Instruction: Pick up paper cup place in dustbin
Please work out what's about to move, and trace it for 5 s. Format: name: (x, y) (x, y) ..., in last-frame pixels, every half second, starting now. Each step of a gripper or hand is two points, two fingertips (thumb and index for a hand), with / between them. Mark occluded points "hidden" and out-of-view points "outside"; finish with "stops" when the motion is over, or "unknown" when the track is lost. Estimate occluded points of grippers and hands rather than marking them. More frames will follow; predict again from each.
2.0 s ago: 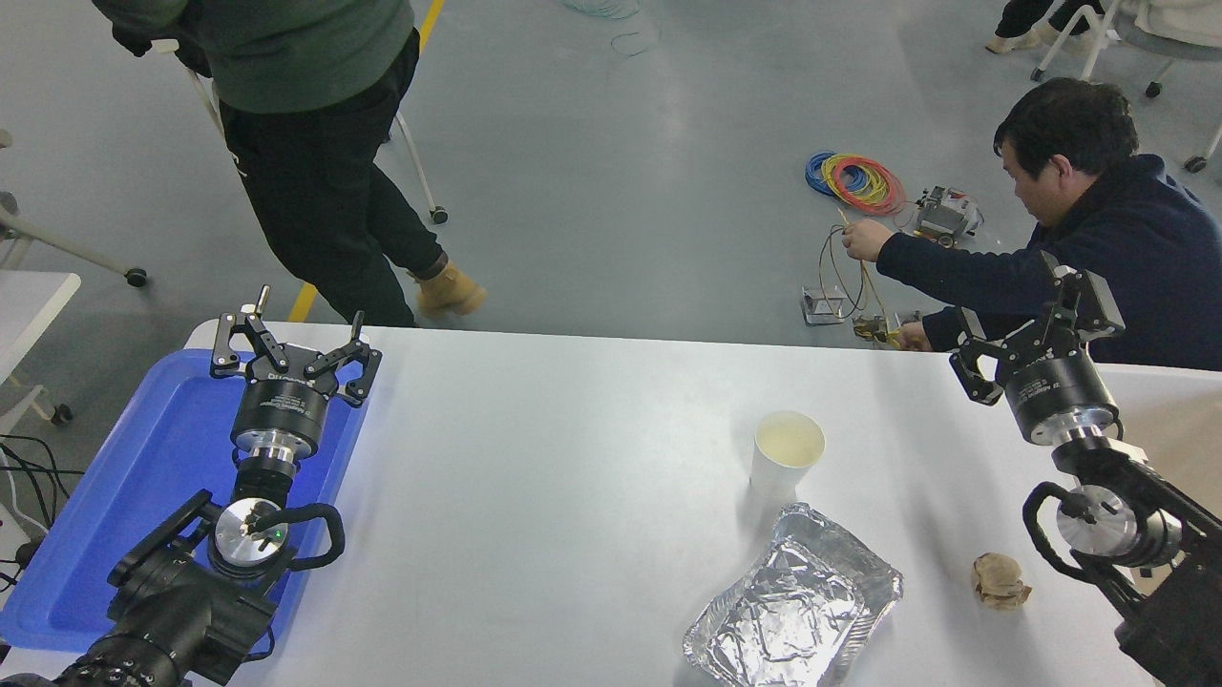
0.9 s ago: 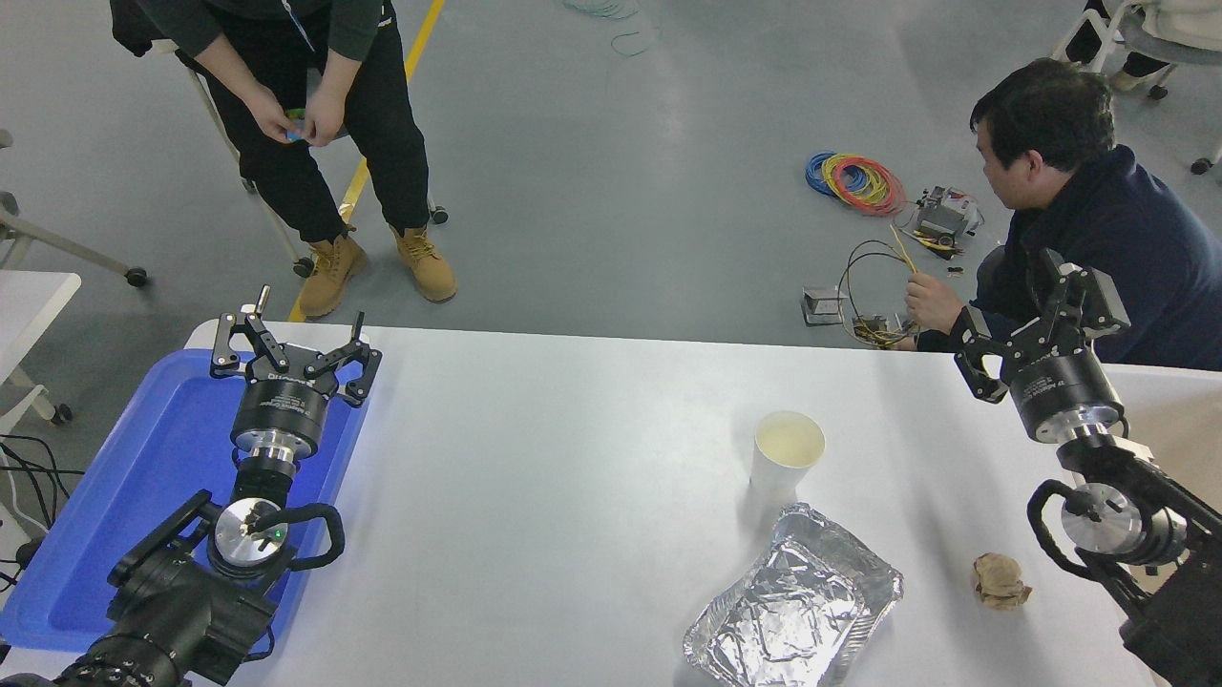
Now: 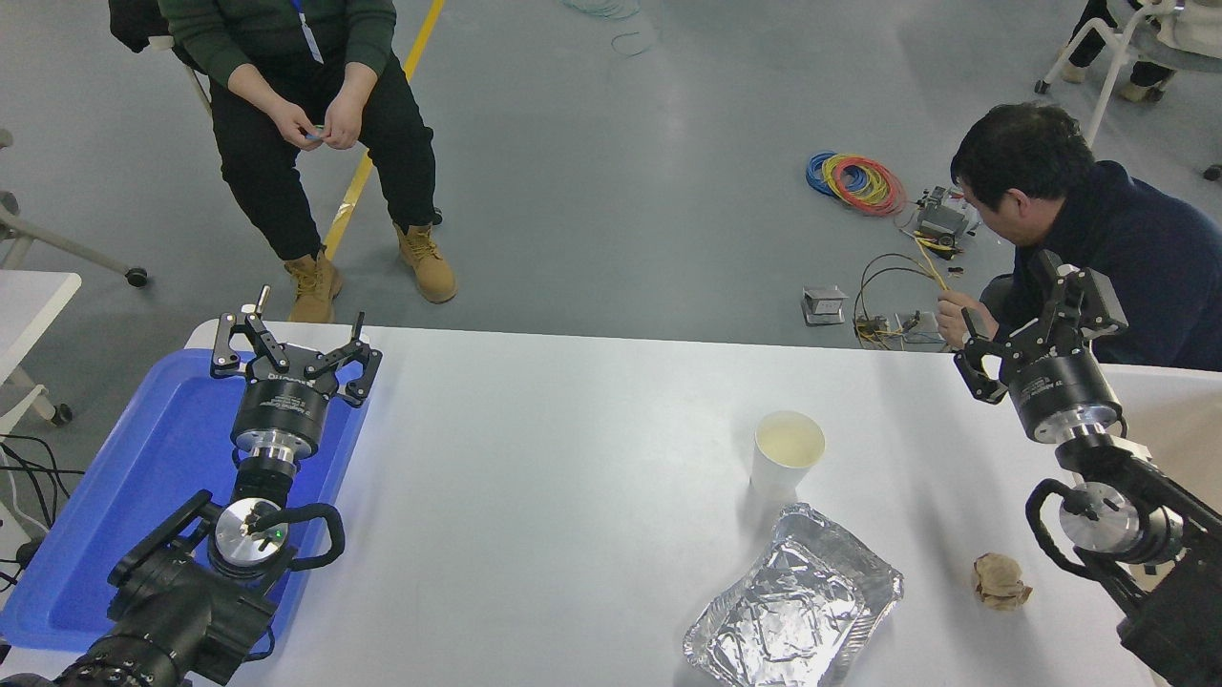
seated person's left hand (as seen in image): (313, 130)/(311, 147) (321, 162)/(315, 175) (336, 164)/(332, 179) (338, 163)/(341, 179) (344, 160)/(344, 177) (337, 159)/(336, 173) stops
seated person's right hand (as seen in image): (325, 130)/(332, 147) (328, 154)/(336, 166) (343, 153)/(343, 166) (341, 157)/(348, 171) (345, 153)/(351, 170) (341, 154)/(347, 170) (338, 157)/(343, 173) (342, 155)/(348, 171) (345, 155)/(349, 171) (341, 155)/(346, 169) (343, 145)/(349, 159)
crouching person's left hand (as seen in image): (947, 294)/(938, 302) (936, 266)/(924, 273) (939, 280)/(928, 288) (944, 273)/(932, 281) (928, 290)/(916, 297) (925, 290)/(914, 296) (924, 290)/(914, 297) (924, 295)/(913, 302) outside outside (989, 197)/(980, 206)
robot's right gripper: (1038, 255)/(968, 307) (1039, 256)/(970, 309) (1049, 263)/(980, 316) (1048, 222)/(991, 284) (964, 175)/(978, 242) (927, 229)/(998, 258) (856, 256)/(940, 256) (815, 305)/(899, 297) (813, 340)/(897, 336) (801, 396)/(878, 395) (794, 427)/(866, 428)

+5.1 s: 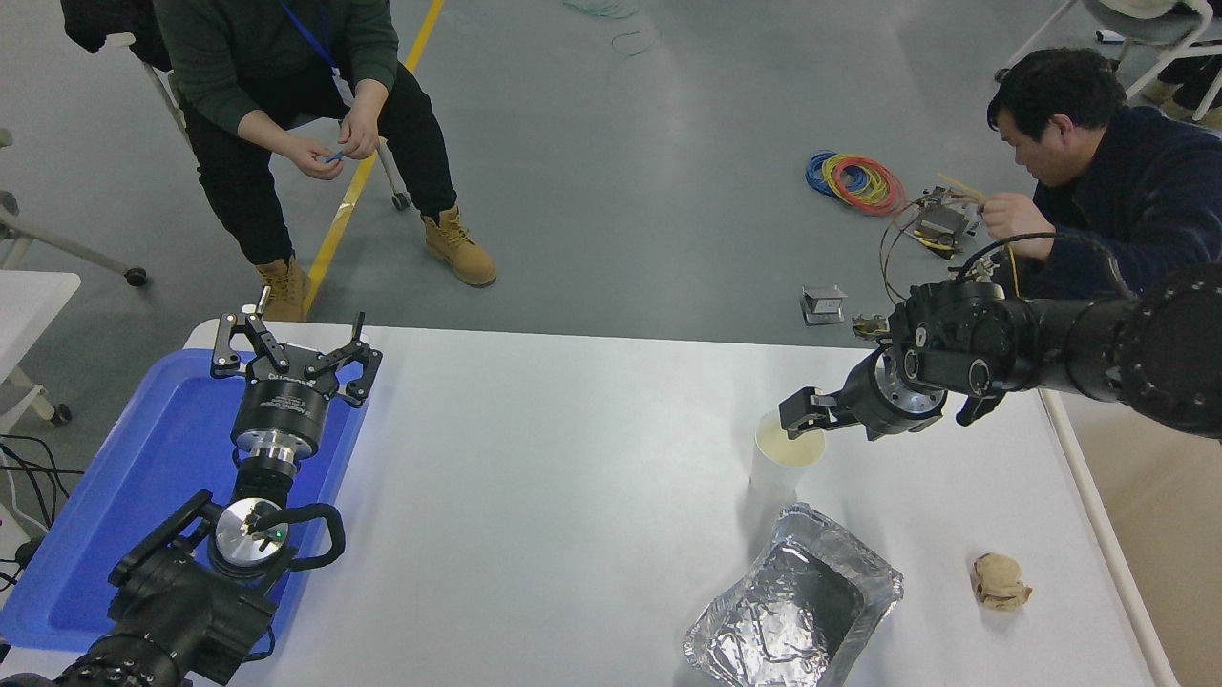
white paper cup: (785, 458) (785, 458) (785, 456) (777, 432) (814, 348) (860, 252) (905, 204) (962, 182) (1111, 199) (1203, 233) hidden
crouching person's left hand (as seen in image): (989, 197)/(980, 206) (1008, 117)/(998, 125) (990, 92)/(978, 102) (934, 166)/(924, 174) (905, 208)/(895, 216) outside (947, 224)/(936, 232) (958, 225)/(949, 236) (950, 213)/(939, 222) (945, 210)/(934, 218) (936, 224)/(924, 232)
crouching person's right hand (as seen in image): outside (1012, 233)/(995, 258) (1010, 281)/(991, 301) (991, 315)/(982, 327) outside (966, 292)/(958, 310) (952, 293)/(944, 310) (936, 296)/(925, 313) (930, 298)/(923, 317) (932, 305)/(926, 322) (939, 315)/(933, 331)
robot's right gripper: (794, 431)/(866, 432) (799, 441)/(833, 443) (806, 445)/(806, 445) (794, 428)/(794, 428) (845, 329)/(845, 329) (900, 222)/(900, 222) (921, 192)/(921, 192) (990, 176)/(990, 176) (1180, 198)/(1180, 198) outside outside

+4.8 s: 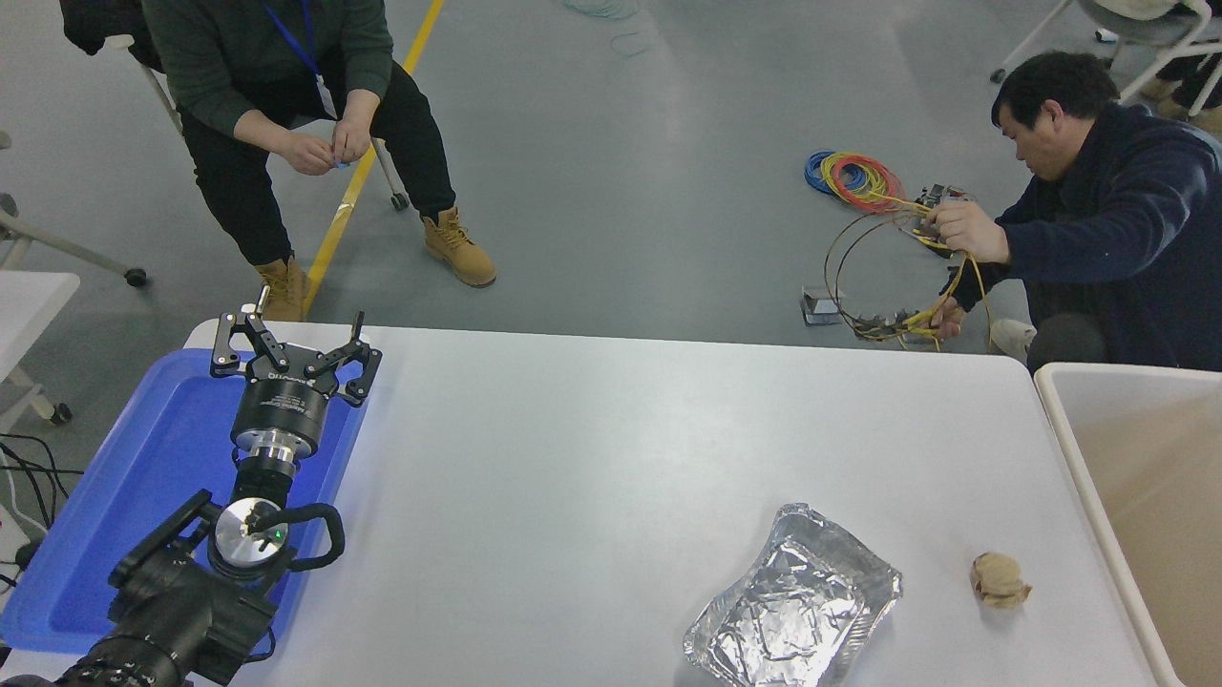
crouching person's left hand (as seen in image): (939, 208)/(928, 216) (929, 263)/(917, 270) (915, 343)/(903, 347) (906, 339)/(895, 346) (903, 338)/(893, 345) (905, 338)/(895, 345) (907, 336)/(895, 343) (907, 326)/(895, 336) (905, 328)/(894, 338) (905, 332)/(895, 340) outside
crouching person's right hand (as seen in image): (938, 313)/(932, 330) (942, 316)/(935, 331) (943, 310)/(939, 325) (940, 304)/(937, 319) (946, 300)/(941, 313) (949, 300)/(943, 312) (945, 298)/(940, 311) (951, 300)/(941, 309) outside outside (939, 292)/(932, 303)
robot's right gripper: outside outside outside outside (1202, 399)/outside (1119, 234)/(1218, 245) (985, 178)/(1080, 177) (945, 236)/(1046, 232) (919, 306)/(1022, 299) (914, 362)/(1015, 354) (916, 381)/(1016, 378)

